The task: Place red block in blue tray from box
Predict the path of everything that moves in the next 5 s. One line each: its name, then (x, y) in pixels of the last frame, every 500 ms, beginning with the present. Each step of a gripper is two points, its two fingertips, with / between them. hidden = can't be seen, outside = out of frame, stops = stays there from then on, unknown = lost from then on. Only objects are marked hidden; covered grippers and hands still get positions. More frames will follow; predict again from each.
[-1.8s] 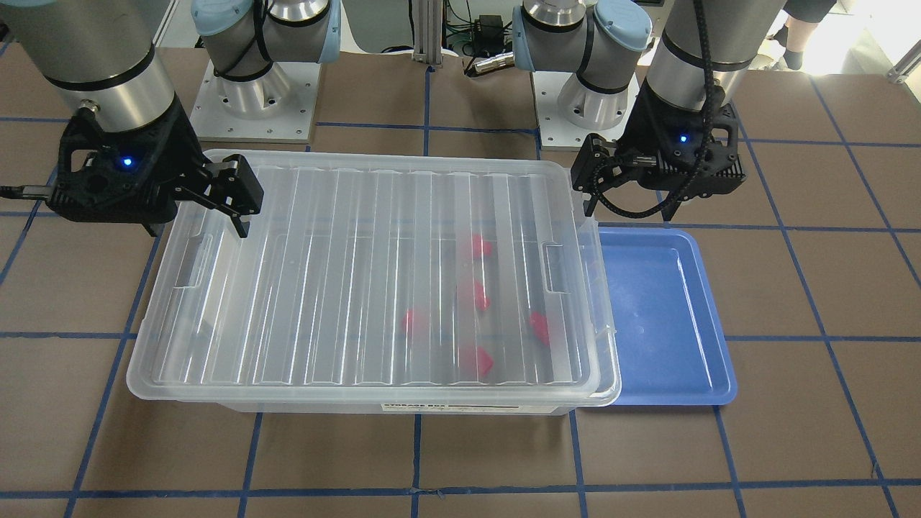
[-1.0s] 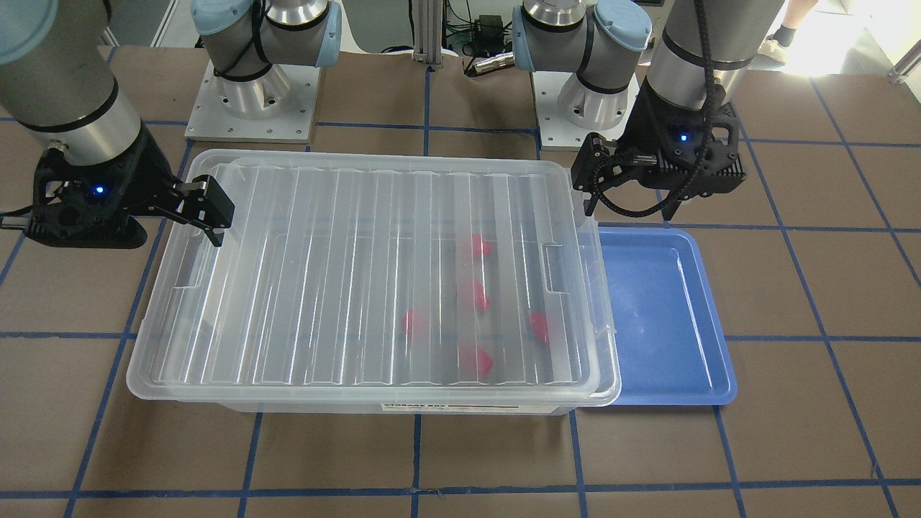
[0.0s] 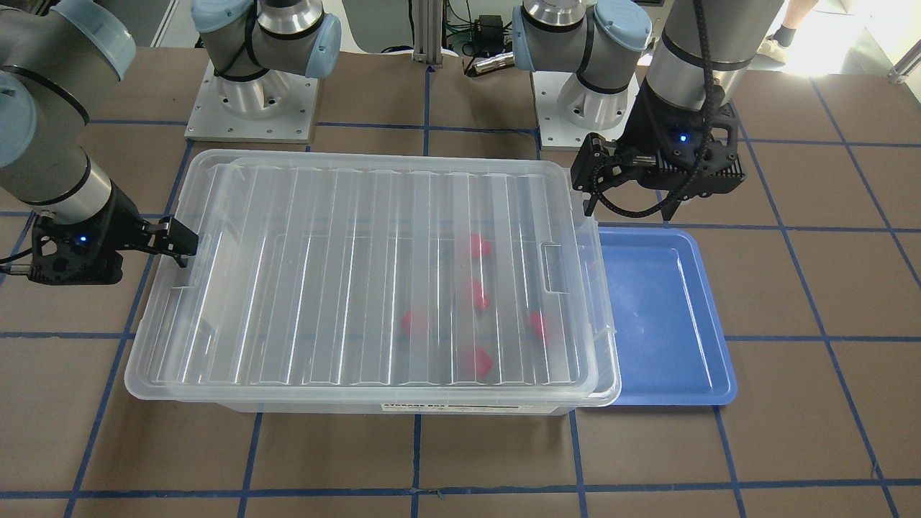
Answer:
clear plastic box lid: (367, 272) (349, 272) (331, 272) (316, 271) (302, 270) (287, 269) (276, 268) (266, 268) stops
robot's left gripper: (664, 212)/(593, 209) (664, 212)/(593, 209) (664, 212)/(593, 209) (663, 213)/(592, 209) (663, 213)/(592, 209) (662, 213)/(591, 209) (654, 214)/(584, 210) (650, 214)/(581, 210) (610, 220)/(543, 207) (591, 241)/(534, 213) (578, 263)/(535, 222)
robot's right gripper: (186, 263)/(123, 263) (176, 265)/(112, 267) (154, 264)/(91, 266) (145, 264)/(82, 267) (129, 263)/(65, 265) (114, 260)/(51, 263) (101, 258)/(38, 260) (93, 255)/(29, 256) (86, 252)/(21, 252) (60, 253)/outside (86, 235)/(6, 236)

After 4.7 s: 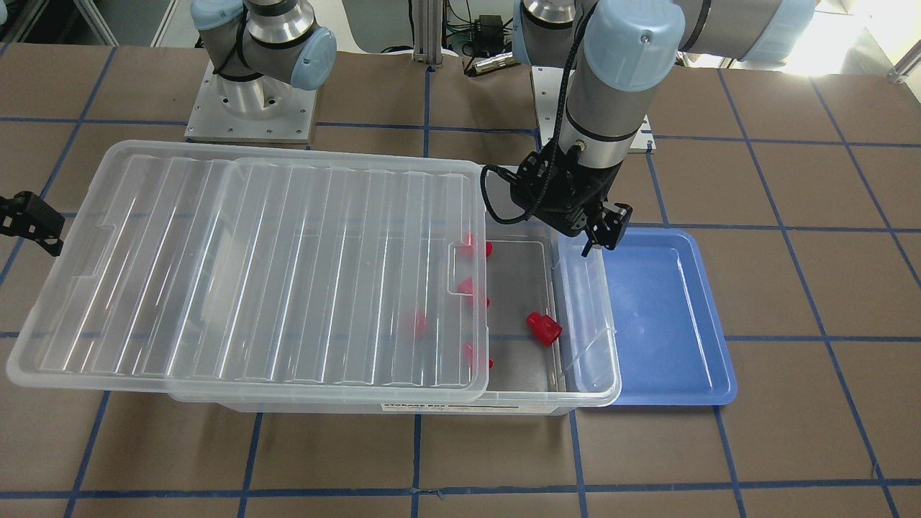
robot's left gripper: (587, 248)/(534, 216) (574, 270)/(535, 227) (561, 295)/(538, 246) (554, 311)/(541, 262) (556, 320)/(547, 271) (551, 331)/(545, 283) (545, 340)/(543, 292) (541, 341)/(542, 294) (540, 340)/(542, 294) (538, 334)/(539, 305) (536, 328)/(536, 315)
robot's right gripper: (57, 250)/outside (116, 222)/(35, 222) (213, 187)/(135, 188) (235, 183)/(158, 183) (248, 183)/(172, 184) (248, 185)/(173, 186) (247, 187)/(172, 187) (243, 190)/(167, 190) stops

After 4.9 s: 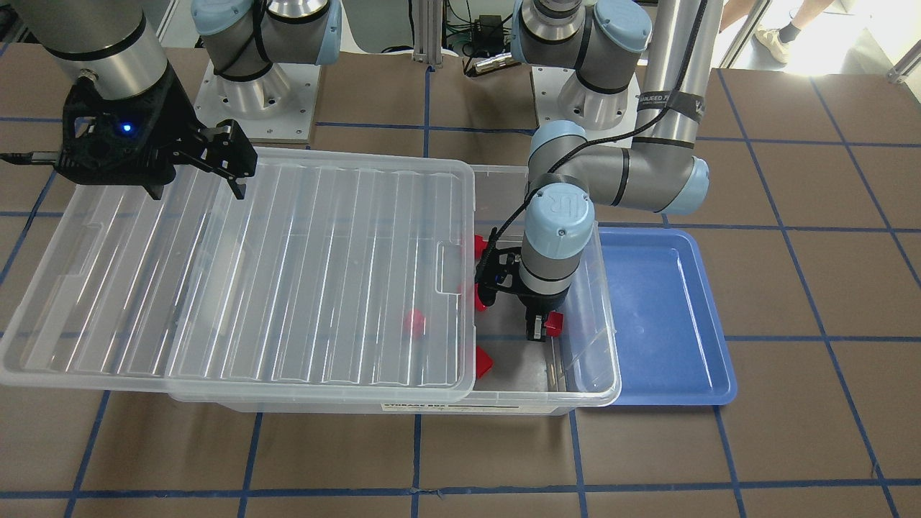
red block: (548, 324) (547, 313) (545, 302) (549, 287) (559, 269) (618, 262) (661, 272) (656, 293) (650, 312) (644, 314) (637, 316)
robot's left gripper: (536, 328)/(536, 314) (536, 327)/(536, 313) (542, 315)/(538, 302) (551, 296)/(542, 285) (572, 276)/(558, 267) (638, 271)/(623, 267) (709, 276)/(695, 275) (698, 287)/(685, 287) (698, 292)/(664, 293) (715, 289)/(661, 290) (730, 260)/(667, 259)

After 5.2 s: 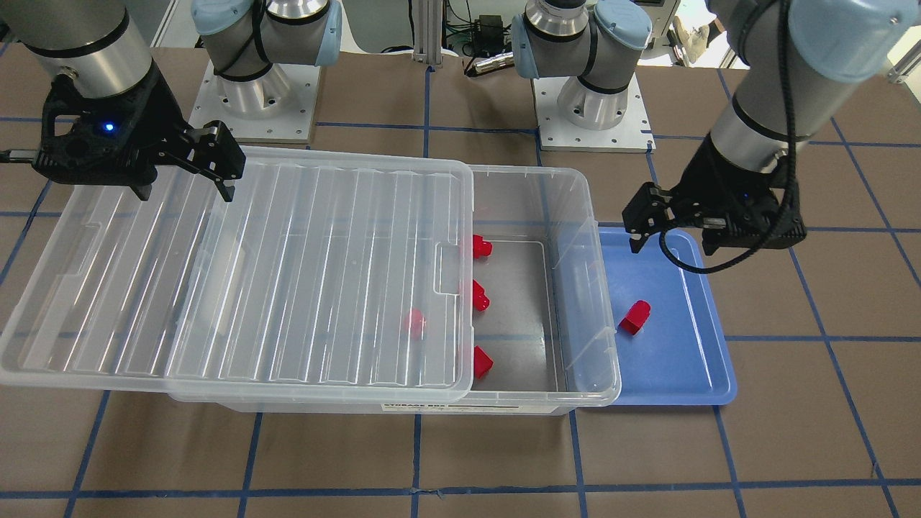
robot's left gripper: (708, 247)/(642, 246) (665, 213)/(595, 208) (661, 205)/(591, 199) stops
robot's right gripper: (228, 196)/(151, 194) (228, 195)/(151, 193) (229, 195)/(153, 193) (227, 194)/(150, 192) (226, 197)/(148, 194) (180, 221)/(100, 219) (68, 232)/outside (19, 226)/outside (35, 233)/outside (48, 238)/outside (61, 241)/(2, 237)

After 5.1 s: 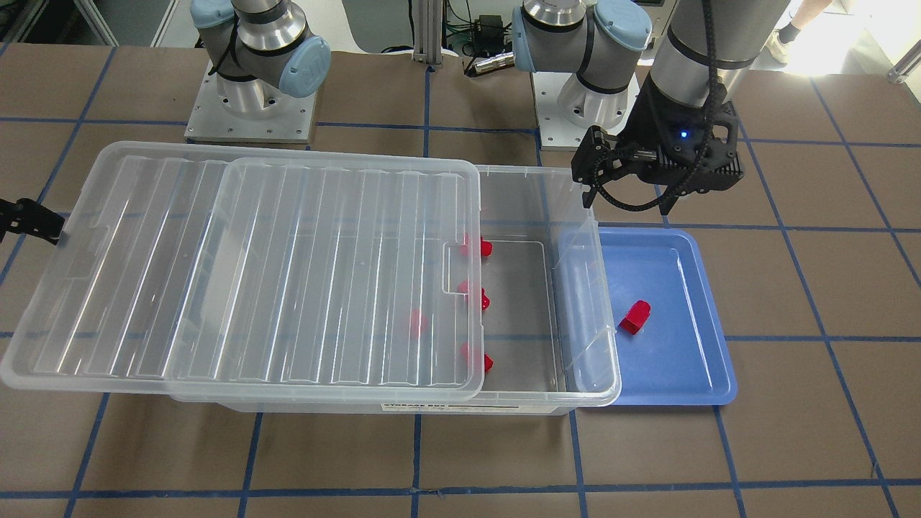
clear plastic box lid: (255, 268) (278, 269) (300, 270) (323, 270) (334, 271) (345, 271) (355, 272) (358, 272) stops
robot's right gripper: (63, 242)/(4, 238) (88, 249)/(29, 244) (107, 252)/(47, 247) (119, 252)/(59, 246) (135, 254)/(75, 247) (138, 254)/(77, 248) (148, 255)/(89, 250) (157, 256)/(97, 252) (165, 257)/(106, 254) (187, 258)/(130, 257) (210, 259)/(157, 258)

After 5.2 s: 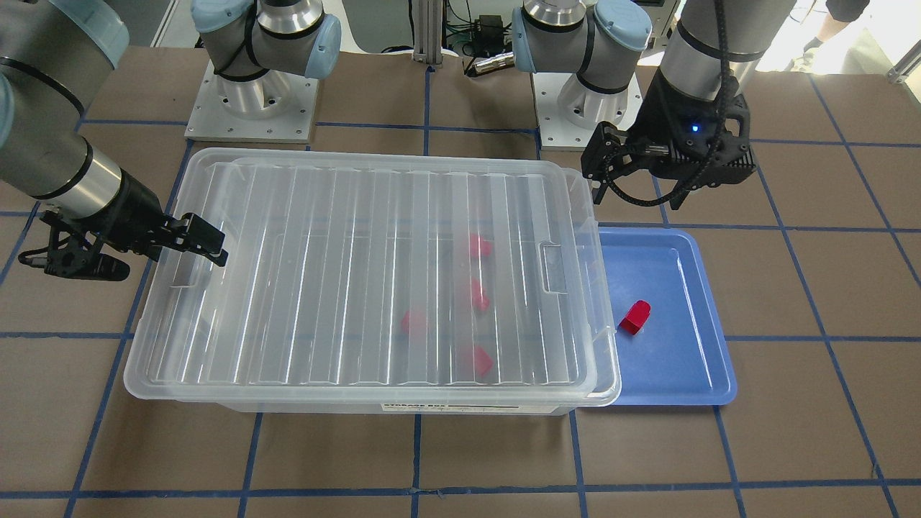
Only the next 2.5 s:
robot's right gripper: (222, 260)/(169, 258) (227, 261)/(173, 259) (183, 261)/(120, 257) (141, 210)/(67, 206) (203, 163)/(123, 164) (229, 167)/(151, 168)

